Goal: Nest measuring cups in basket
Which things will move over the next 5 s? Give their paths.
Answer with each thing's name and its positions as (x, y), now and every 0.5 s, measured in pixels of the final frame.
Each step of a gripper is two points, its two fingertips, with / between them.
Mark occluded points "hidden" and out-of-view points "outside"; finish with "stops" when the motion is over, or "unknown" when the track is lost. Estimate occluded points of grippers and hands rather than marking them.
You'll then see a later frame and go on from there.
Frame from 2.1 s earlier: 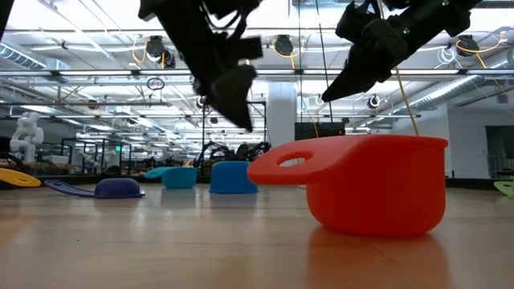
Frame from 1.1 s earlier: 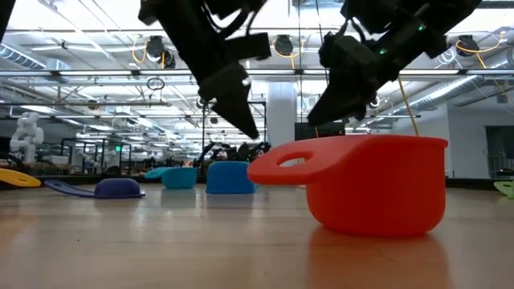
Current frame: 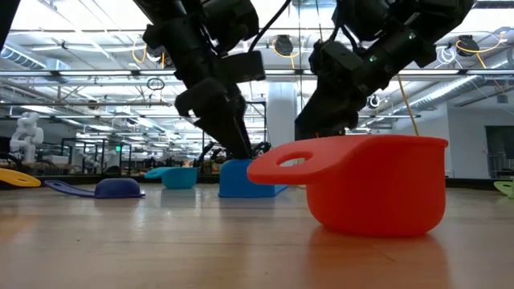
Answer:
blue measuring cup: (250, 179) (244, 179) (244, 179) (244, 179) (244, 179) (244, 179) (239, 180) (255, 144) (276, 99) (298, 52) (308, 28)
robot's left gripper: (248, 156)/(243, 160) (250, 138)/(240, 143) (245, 128)/(238, 130) (233, 137)/(223, 140) (224, 156)/(215, 162) (224, 157)/(215, 163) (224, 157)/(214, 162) (227, 70)/(224, 67) (243, 36)/(248, 29) (256, 29)/(262, 20) (259, 29)/(264, 16)
robot's right gripper: (297, 124)/(301, 133) (304, 137)/(304, 143) (292, 132)/(302, 143) (285, 169)/(297, 179) (277, 177)/(289, 187) (274, 174)/(284, 182) (273, 187)/(274, 188) (272, 130)/(272, 130) (298, 47)/(298, 47) (320, 9)/(320, 9) outside

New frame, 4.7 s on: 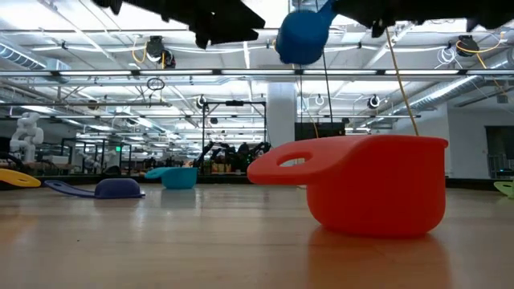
blue measuring cup: (307, 34) (309, 25) (312, 16) (315, 6) (315, 6) (314, 4) (315, 4) (314, 4) (314, 11) (309, 23) (300, 39)
robot's left gripper: (259, 35)/(265, 24) (269, 20)/(274, 9) (277, 23)/(283, 12) (284, 20)/(291, 8) (296, 26)/(304, 14) (293, 19)/(301, 7) (290, 21)/(294, 14) (289, 16)/(293, 9) (291, 16)/(291, 15) (270, 35)/(270, 35) (267, 43)/(267, 43)
robot's right gripper: (333, 6)/(333, 6) outside outside outside outside outside outside outside outside (345, 32)/(346, 35) (345, 42)/(346, 44)

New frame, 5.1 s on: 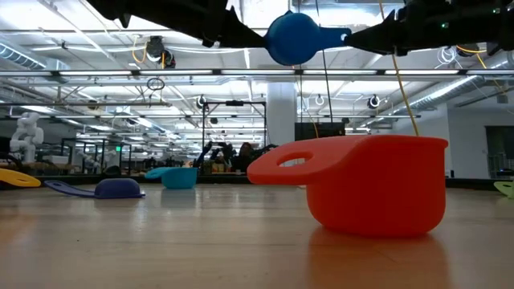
blue measuring cup: (300, 39) (301, 43) (302, 48) (304, 57) (305, 58) (305, 57) (305, 56) (305, 55) (301, 62) (282, 85) (283, 85)
robot's left gripper: (267, 43)/(267, 43) (267, 42)/(267, 42) (265, 44)/(268, 42) (251, 48)/(255, 45) (268, 22)/(272, 16) (274, 32)/(276, 27) (279, 39)/(280, 27) (292, 48)/(292, 43) (290, 49)/(290, 49) (278, 73)/(279, 73) (277, 77)/(277, 77)
robot's right gripper: (345, 40)/(345, 42) (345, 37)/(345, 37) (345, 39)/(345, 39) (346, 45)/(346, 45) (346, 40)/(346, 40) (346, 40)/(346, 40) (346, 35)/(346, 35) (346, 35)/(346, 35) (345, 39)/(346, 37) (350, 64)/(350, 63) (310, 42)/(308, 42)

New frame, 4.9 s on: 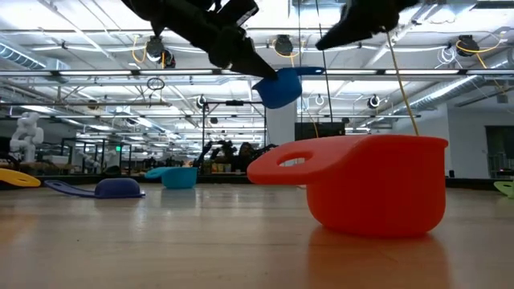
blue measuring cup: (283, 85) (284, 84) (284, 85) (286, 89) (289, 92) (306, 107) (320, 122) (332, 136) (339, 145) hidden hidden
robot's left gripper: (277, 77)/(277, 77) (275, 77)/(275, 77) (275, 78)/(274, 78) (274, 79)/(274, 79) (278, 73)/(277, 74) (271, 75)/(272, 79) (259, 87)/(260, 91) stops
robot's right gripper: (320, 47)/(319, 46) (293, 54)/(288, 52) (296, 68)/(292, 67) (291, 81)/(287, 80) (291, 82)/(291, 82) (305, 100)/(305, 100) (321, 116)/(321, 116) (332, 132)/(332, 132) (339, 143)/(338, 143) (345, 149)/(338, 146) (352, 147)/(346, 143)

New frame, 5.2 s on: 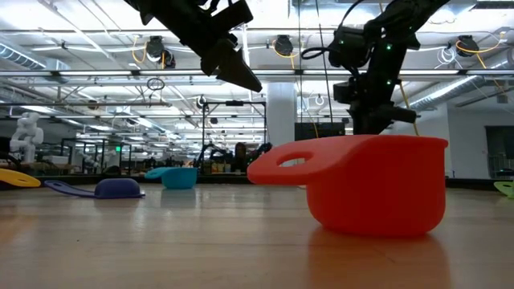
red measuring cup: (363, 181) (363, 181) (363, 181) (363, 181) (363, 181) (363, 181) (363, 181) (363, 181) (363, 181) (377, 162) (338, 144)
robot's left gripper: (260, 86)/(261, 90) (261, 86)/(261, 89) (261, 86)/(262, 89) (262, 84)/(263, 88) (263, 83)/(264, 86) (270, 61)/(266, 62) (265, 52)/(254, 51) (300, 94)/(265, 106) (325, 130)/(279, 156) (326, 170)/(308, 181) (315, 142)/(315, 143)
robot's right gripper: (361, 148)/(357, 146) (364, 151)/(364, 151) (371, 165)/(371, 165) (366, 160)/(366, 160) (356, 142)/(356, 142) (348, 88)/(348, 88) (350, 65)/(350, 65) (365, 55)/(365, 55) (367, 56)/(367, 56) (367, 56)/(367, 56) (352, 59)/(352, 59)

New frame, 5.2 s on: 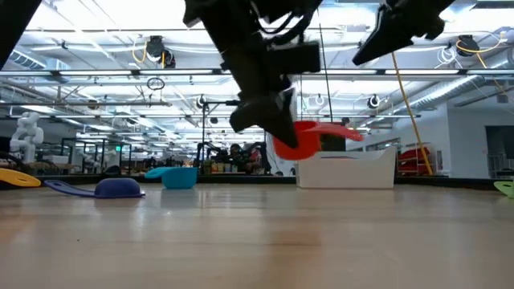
red measuring cup: (307, 138) (295, 129) (296, 121) (299, 118) (302, 116) (308, 110) (313, 107) (311, 110) (309, 113) stops
robot's left gripper: (296, 142)/(296, 143) (291, 133)/(291, 133) (297, 113)/(297, 113) (303, 113)/(303, 113) (306, 110)/(306, 110) (311, 104)/(312, 104) (318, 105)/(318, 105) (315, 108)/(315, 109) (313, 113)/(313, 113) (312, 113)/(313, 113) (311, 110)/(317, 111)
robot's right gripper: (355, 64)/(355, 64) (358, 72)/(357, 69) (354, 97)/(352, 89) (344, 103)/(341, 90) (336, 94)/(336, 88) (323, 86)/(328, 79) (331, 93)/(332, 92) (326, 117)/(326, 111) (322, 112)/(322, 107) (323, 112)/(323, 110) (325, 115)/(326, 113)

